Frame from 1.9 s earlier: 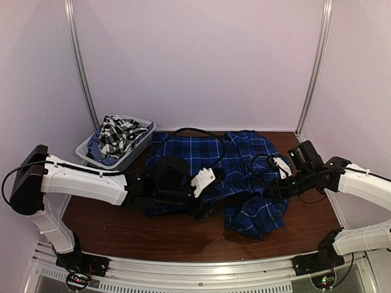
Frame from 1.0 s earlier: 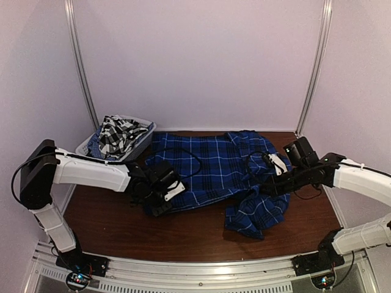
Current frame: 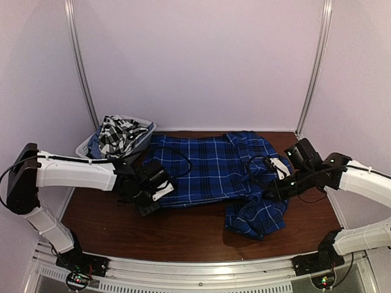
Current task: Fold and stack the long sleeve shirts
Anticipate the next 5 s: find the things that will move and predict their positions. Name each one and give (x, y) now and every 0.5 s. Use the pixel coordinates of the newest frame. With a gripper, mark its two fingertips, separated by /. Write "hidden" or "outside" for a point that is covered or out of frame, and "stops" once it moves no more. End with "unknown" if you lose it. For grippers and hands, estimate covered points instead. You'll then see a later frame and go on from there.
blue plaid long sleeve shirt: (219, 178) (220, 172) stops
left gripper: (148, 212)/(144, 215) (148, 184)/(145, 186) (155, 176)/(151, 178) (157, 174)/(152, 177) (165, 170)/(159, 176) (197, 177)/(188, 187) (229, 214)/(219, 220) (234, 211)/(231, 214) (241, 174)/(240, 177) (235, 191)/(233, 194) (234, 196)/(232, 199)
right gripper: (263, 193)/(264, 197) (261, 168)/(263, 172) (257, 165)/(261, 168) (257, 165)/(262, 168) (260, 163)/(266, 167) (265, 169)/(271, 175) (262, 175)/(269, 182) (264, 171)/(271, 180) (276, 160)/(280, 168) (270, 159)/(277, 166) (266, 161)/(273, 168)

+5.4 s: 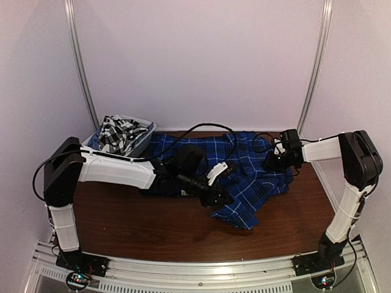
blue plaid long sleeve shirt: (219, 171) (220, 170) (220, 170) (220, 169) (218, 168) (217, 165) stops
left gripper: (234, 200)/(232, 203) (234, 201)/(232, 204) (234, 201)/(232, 204) (235, 192)/(233, 196) (238, 169)/(236, 172) (235, 127)/(234, 129) (235, 118)/(234, 121) (230, 112)/(229, 114) (230, 115)/(229, 117) (230, 117)/(229, 120) (230, 118)/(229, 120)
right gripper: (263, 163)/(271, 170) (262, 147)/(266, 152) (256, 124)/(258, 128) (256, 127)/(258, 132) (266, 132)/(269, 139) (273, 140)/(277, 149) (271, 157)/(277, 166) (268, 165)/(274, 174) (263, 162)/(268, 171) (257, 159)/(262, 168) (259, 158)/(264, 167)

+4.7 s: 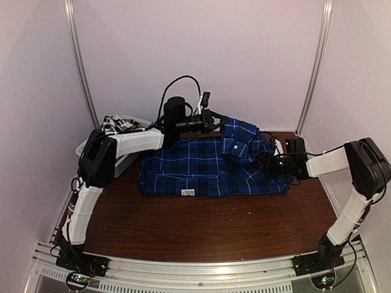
blue plaid long sleeve shirt: (217, 164) (217, 164) (217, 164) (217, 165) (217, 165) (217, 165) (218, 164) (219, 162) (221, 158) stops
left gripper: (230, 118)/(229, 121) (230, 118)/(229, 120) (232, 119)/(231, 121) (235, 123)/(234, 125) (234, 122)/(234, 124) (234, 122)/(234, 125) (232, 122)/(231, 125) (221, 129)/(220, 133) (196, 149)/(194, 155) (171, 179)/(168, 188) (166, 182)/(163, 193)
right gripper: (255, 157)/(260, 167) (261, 158)/(266, 168) (261, 155)/(267, 165) (252, 149)/(256, 157) (244, 151)/(249, 159) (242, 152)/(246, 157) (251, 140)/(253, 144) (269, 112)/(270, 115) (270, 95)/(271, 98) (267, 91)/(268, 94) (258, 95)/(258, 98)

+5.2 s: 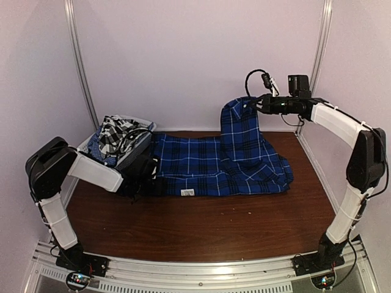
left gripper: (166, 183)/(162, 193) (170, 179)/(167, 189) (174, 177)/(171, 186) (176, 176)/(173, 184) (185, 170)/(181, 178) (196, 164)/(193, 170) (200, 161)/(199, 165) (203, 159)/(202, 162) (194, 162)/(193, 164) (177, 167)/(175, 170) (169, 173)/(168, 176)
right gripper: (249, 102)/(250, 105) (244, 96)/(245, 99) (238, 98)/(239, 101) (237, 129)/(238, 132) (231, 155)/(232, 158) (219, 162)/(220, 165) (215, 163)/(215, 166) (211, 165)/(213, 169) (217, 167)/(222, 174) (236, 158)/(241, 167) (242, 165)/(247, 173)

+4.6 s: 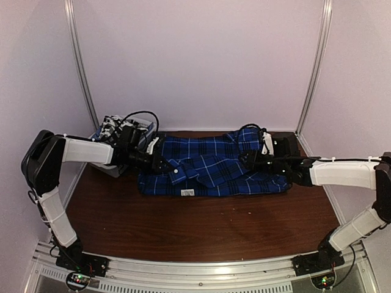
blue plaid long sleeve shirt: (216, 165) (216, 165) (216, 165) (216, 165) (216, 165) (216, 165) (216, 165) (216, 165) (216, 165) (218, 170) (217, 183)
left gripper: (174, 167)/(172, 170) (169, 174)/(167, 176) (169, 178)/(167, 180) (166, 176)/(164, 179) (162, 175)/(160, 177) (165, 174)/(163, 176) (163, 175)/(161, 177) (157, 161)/(153, 168) (173, 171)/(167, 179) (173, 184)/(170, 189) (169, 200)/(166, 204)
right gripper: (238, 156)/(244, 166) (243, 166)/(248, 175) (241, 168)/(247, 177) (244, 168)/(250, 177) (249, 169)/(255, 178) (242, 169)/(248, 178) (244, 171)/(250, 180) (247, 169)/(253, 177) (249, 175)/(254, 181) (251, 185)/(254, 189) (254, 199)/(256, 203)

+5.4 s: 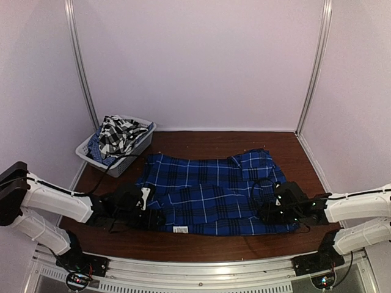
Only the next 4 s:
blue plaid long sleeve shirt: (215, 197) (214, 198) (214, 198) (214, 198) (214, 197) (217, 193) (218, 190) stops
left gripper: (165, 219)/(162, 223) (160, 199)/(155, 211) (166, 192)/(160, 204) (173, 185)/(164, 198) (172, 178)/(165, 191) (168, 155)/(161, 167) (173, 157)/(162, 164) (172, 153)/(161, 160) (166, 154)/(158, 158)
right gripper: (258, 213)/(260, 217) (264, 172)/(269, 183) (263, 168)/(266, 176) (261, 165)/(264, 169) (264, 151)/(265, 154) (278, 135)/(278, 139) (287, 130)/(288, 132) (289, 131)/(290, 133) (293, 127)/(294, 130)

